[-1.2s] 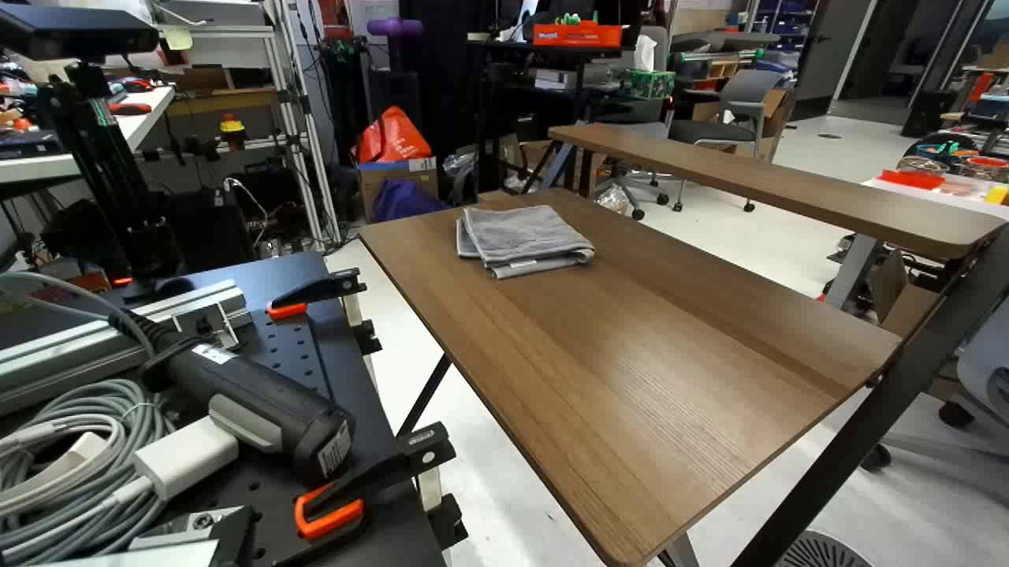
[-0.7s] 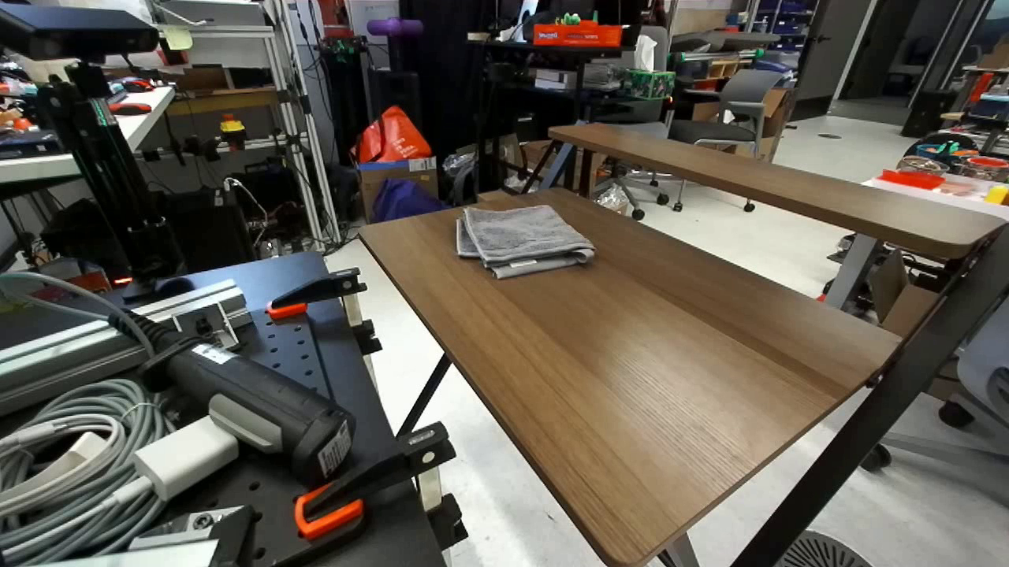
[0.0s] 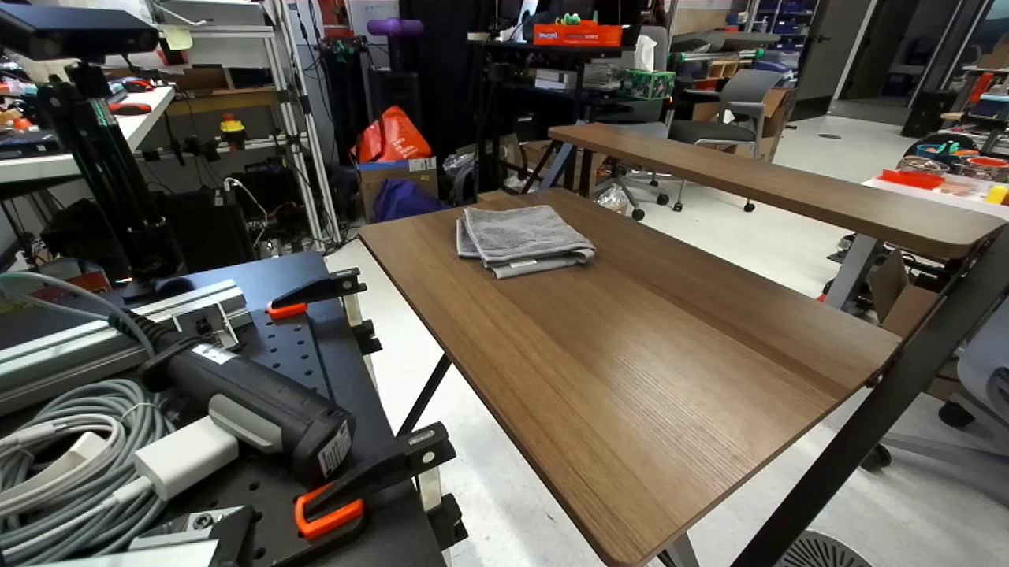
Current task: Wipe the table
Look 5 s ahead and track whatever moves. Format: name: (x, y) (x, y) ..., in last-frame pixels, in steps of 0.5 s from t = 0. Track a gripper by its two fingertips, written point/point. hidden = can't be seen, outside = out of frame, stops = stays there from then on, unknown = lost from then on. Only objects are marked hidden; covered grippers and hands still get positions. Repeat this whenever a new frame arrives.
folded gray towel: (525, 239) (525, 239) (525, 239) (525, 239) (525, 239) (525, 239) (525, 239) (525, 240) (531, 243) (561, 259) (591, 274)
gripper: outside outside (468, 8)/(429, 7) (493, 113)/(457, 104) (506, 170)/(475, 157) (516, 199)/(497, 178) (526, 217)/(515, 195) (523, 233)/(517, 211) (539, 245)/(535, 222) (572, 268)/(571, 242) (602, 303)/(606, 273)

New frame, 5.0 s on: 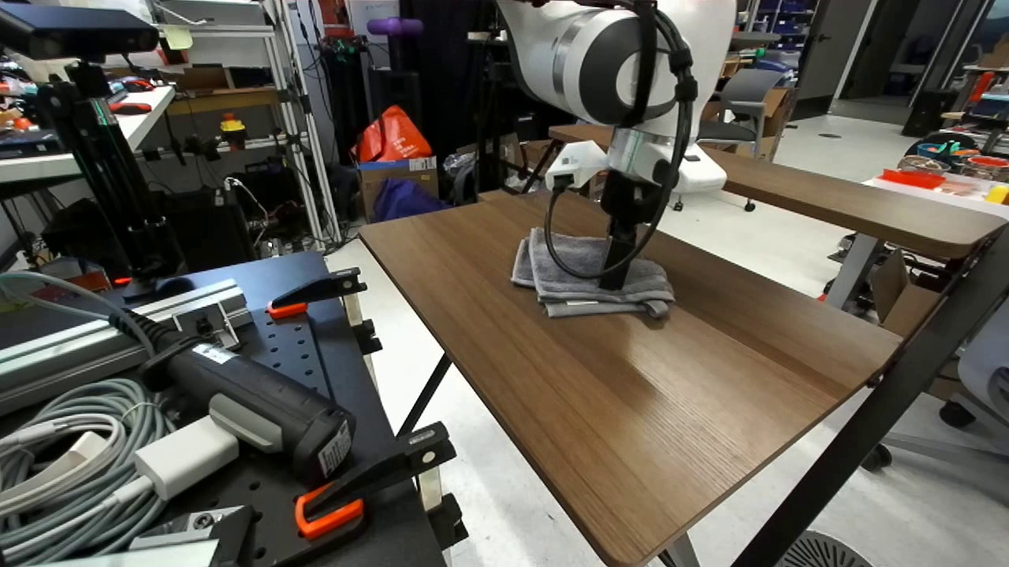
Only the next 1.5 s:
folded gray towel: (591, 274) (622, 307) (640, 336) (626, 337)
gripper: (602, 303)/(606, 273) (629, 344)/(640, 312) (649, 379)/(668, 344) (610, 315)/(622, 284)

